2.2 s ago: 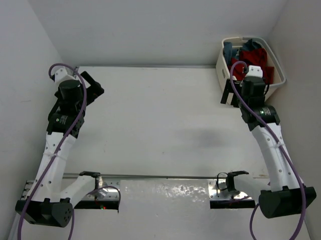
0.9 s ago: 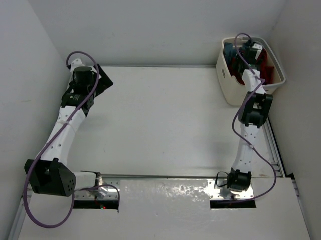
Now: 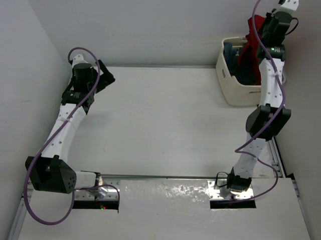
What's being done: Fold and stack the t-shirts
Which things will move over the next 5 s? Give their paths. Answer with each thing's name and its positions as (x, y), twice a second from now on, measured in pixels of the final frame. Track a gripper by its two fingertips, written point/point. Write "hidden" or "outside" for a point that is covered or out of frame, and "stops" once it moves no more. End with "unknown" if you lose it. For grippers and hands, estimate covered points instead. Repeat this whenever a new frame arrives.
red t-shirt: (253, 48) (189, 46) (173, 104) (173, 106) (173, 106) (173, 106) (173, 106) (175, 98) (172, 83) (162, 75) (159, 89)
left gripper: (93, 97)/(114, 80) (95, 100)/(116, 85) (90, 108)/(112, 92) (97, 112)/(117, 98) (122, 110)/(140, 101) (130, 110)/(146, 102) (140, 108)/(145, 106) (132, 84)/(135, 81) (100, 65)/(103, 62) (46, 57)/(49, 53) (38, 69)/(45, 63)
right gripper: (258, 23)/(261, 24) (188, 19)/(191, 22) (184, 88)/(192, 91) (201, 105)/(222, 106) (198, 122)/(217, 120) (194, 126)/(207, 119) (197, 119)/(202, 117) (213, 90)/(217, 90) (238, 65)/(241, 65) (263, 52)/(266, 52) (252, 61)/(259, 61)

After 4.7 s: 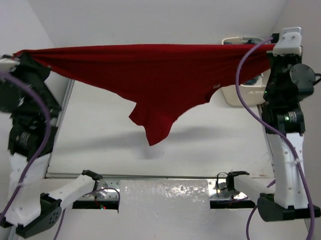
red t-shirt: (155, 77) (161, 96) (167, 114) (171, 125) (171, 124) (172, 118) (173, 114) stops
left gripper: (21, 57)/(25, 53) (47, 76)/(55, 68) (72, 95)/(85, 84) (88, 106)/(105, 92) (87, 108)/(106, 92) (89, 116)/(109, 99) (90, 125)/(111, 106) (90, 132)/(109, 114) (95, 132)/(108, 118) (97, 128)/(106, 118) (97, 123)/(105, 114)
right gripper: (269, 52)/(272, 53) (243, 66)/(252, 65) (217, 79)/(231, 78) (198, 99)/(217, 97) (194, 116)/(215, 114) (192, 111)/(212, 108) (190, 112)/(211, 107) (192, 128)/(212, 121) (194, 152)/(211, 142) (194, 160)/(209, 150) (196, 155)/(207, 147)

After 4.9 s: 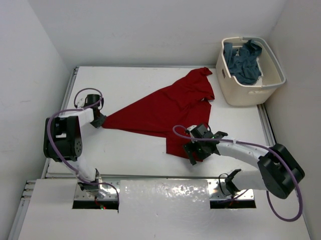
red t-shirt: (173, 114) (167, 109) (161, 104) (158, 86) (155, 86) (146, 111) (152, 115) (159, 116) (161, 103) stops
left gripper: (98, 127)/(106, 118) (95, 112)/(101, 105) (93, 97)/(97, 92) (62, 62)/(66, 58) (22, 49)/(27, 45) (5, 70)/(10, 67) (49, 77)/(53, 74) (89, 83)/(92, 79) (100, 73)/(103, 70) (104, 67)/(112, 59) (101, 75)/(116, 62)
right gripper: (194, 164)/(206, 155) (201, 128)/(210, 123) (209, 92)/(213, 91) (248, 54)/(252, 53) (283, 31)/(287, 29) outside outside (215, 52)/(218, 52) (200, 54)/(203, 54) (190, 59)/(202, 57) (183, 74)/(206, 70)

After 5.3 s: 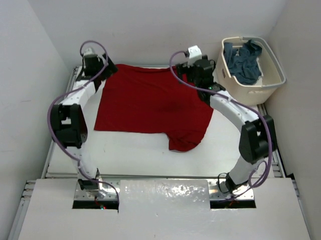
red t-shirt: (159, 103) (159, 104) (159, 107) (158, 112) (158, 113) (159, 113) (159, 119) (159, 119) (160, 118) stops
left gripper: (101, 82)/(117, 70) (105, 110)/(121, 99) (104, 122)/(120, 110) (99, 123)/(117, 108) (95, 130)/(113, 115) (95, 131)/(114, 117) (96, 131)/(115, 117) (100, 130)/(119, 115) (99, 129)/(119, 113) (97, 128)/(118, 110) (92, 154)/(109, 132)
right gripper: (180, 82)/(203, 80) (188, 116)/(209, 114) (190, 132)/(210, 128) (188, 141)/(208, 133) (188, 172)/(198, 159) (187, 166)/(193, 160) (180, 174)/(196, 159) (187, 153)/(208, 144) (192, 140)/(214, 134) (195, 131)/(217, 126) (196, 155)/(214, 145)

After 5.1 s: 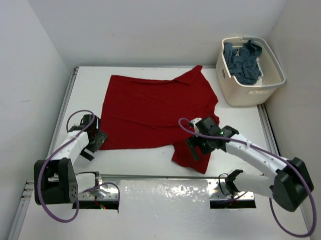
red t-shirt: (162, 116) (162, 117) (162, 118) (162, 118) (162, 118) (162, 115) (162, 108) (162, 105) stops
left gripper: (91, 160)/(107, 136) (96, 154)/(105, 140) (97, 150)/(104, 137) (98, 149)/(105, 137) (98, 146)/(104, 134) (97, 135)/(103, 123) (99, 116)/(105, 105) (99, 111)/(107, 98) (97, 112)/(109, 95) (95, 113)/(111, 92) (96, 111)/(116, 93)
right gripper: (197, 160)/(214, 149) (198, 167)/(210, 158) (194, 175)/(203, 166) (194, 175)/(200, 170) (195, 164)/(199, 161) (196, 145)/(199, 143) (196, 120)/(200, 118) (194, 109)/(201, 105) (192, 103)/(202, 96) (189, 99)/(203, 90) (181, 111)/(203, 107)

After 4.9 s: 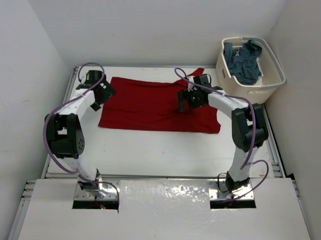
red t-shirt: (161, 104) (161, 104) (161, 104) (161, 104) (161, 105) (163, 111) (165, 118) (164, 130) stops
left gripper: (96, 110)/(115, 92) (98, 115)/(119, 98) (98, 115)/(119, 98) (99, 116)/(119, 100) (102, 122)/(121, 105) (102, 129)/(120, 112) (101, 135)/(119, 117) (94, 141)/(115, 120) (99, 105)/(120, 91) (104, 99)/(121, 89) (107, 103)/(119, 95)
right gripper: (182, 111)/(203, 106) (177, 111)/(198, 108) (170, 103)/(191, 102) (170, 91)/(191, 91) (186, 88)/(208, 88) (191, 114)/(212, 115) (194, 133)/(216, 134) (197, 129)/(219, 131) (190, 97)/(210, 99) (192, 88)/(210, 90) (194, 88)/(211, 90)

